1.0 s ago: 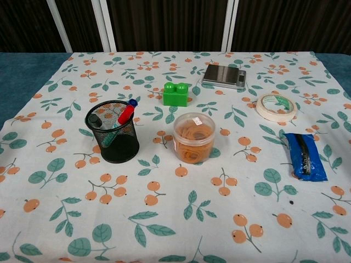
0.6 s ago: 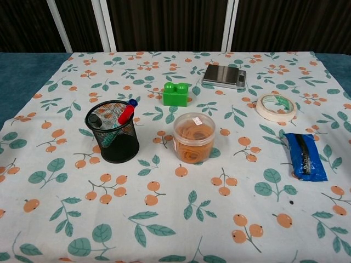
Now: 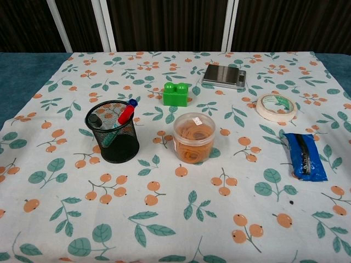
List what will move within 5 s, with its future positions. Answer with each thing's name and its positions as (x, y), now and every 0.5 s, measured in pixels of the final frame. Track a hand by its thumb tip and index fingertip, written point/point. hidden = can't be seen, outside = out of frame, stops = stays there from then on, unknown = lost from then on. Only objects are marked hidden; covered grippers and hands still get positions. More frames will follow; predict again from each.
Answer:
white marker with black cap: (103, 130) (103, 130) (103, 130) (103, 130) (103, 130) (103, 130) (103, 130) (105, 130) (105, 131) (106, 132) (94, 108)
left robot hand: outside outside (18, 104)/(42, 70) (64, 126)/(81, 105) (83, 127)/(96, 113) (89, 124)/(99, 114) (91, 126)/(100, 116) (94, 127)/(102, 117) (95, 129)/(103, 119) (97, 131)/(104, 122) (85, 108)/(92, 98)

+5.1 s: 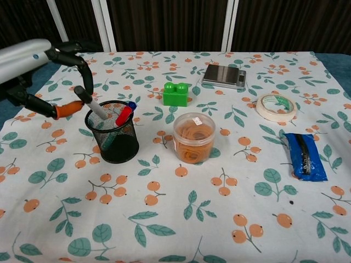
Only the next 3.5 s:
white marker with black cap: (91, 103) (39, 43) (34, 73) (59, 96) (86, 104) (115, 120) (119, 127) (119, 127)
left robot hand: (83, 104)/(90, 94) (26, 42)/(32, 38) (21, 70)/(26, 67) (50, 89)/(54, 87) (73, 88)/(74, 75) (95, 88)/(90, 56) (56, 57)/(58, 5) outside

